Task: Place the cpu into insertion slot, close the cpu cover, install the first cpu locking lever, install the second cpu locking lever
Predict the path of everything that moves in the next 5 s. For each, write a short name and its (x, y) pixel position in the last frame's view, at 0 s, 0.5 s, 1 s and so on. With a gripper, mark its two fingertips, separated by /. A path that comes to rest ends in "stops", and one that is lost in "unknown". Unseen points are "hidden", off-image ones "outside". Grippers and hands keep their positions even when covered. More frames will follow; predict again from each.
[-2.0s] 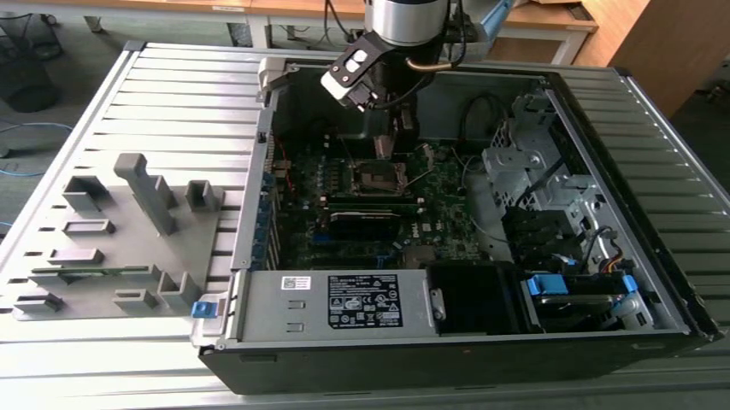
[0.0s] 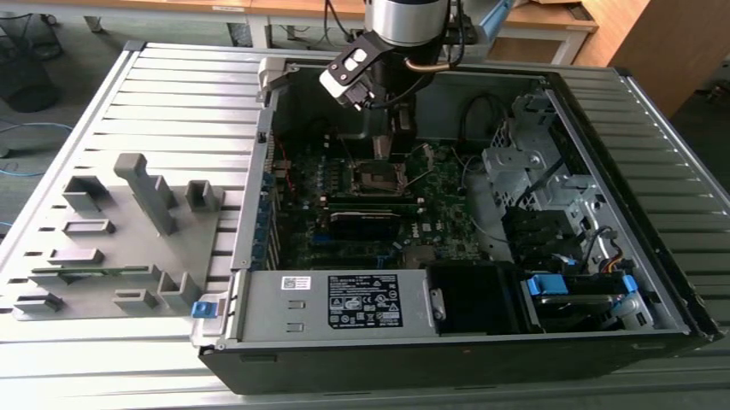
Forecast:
silver CPU chip: (387, 147) (387, 147) (386, 148) (385, 150) (384, 153) (383, 155) (382, 157) (380, 159) stops
gripper: (398, 165)/(395, 143) (397, 165)/(395, 143) (397, 165)/(395, 143) (397, 167)/(394, 145) (396, 170)/(393, 148) (394, 171)/(391, 149) (393, 174)/(390, 152) (392, 176)/(390, 155) stops

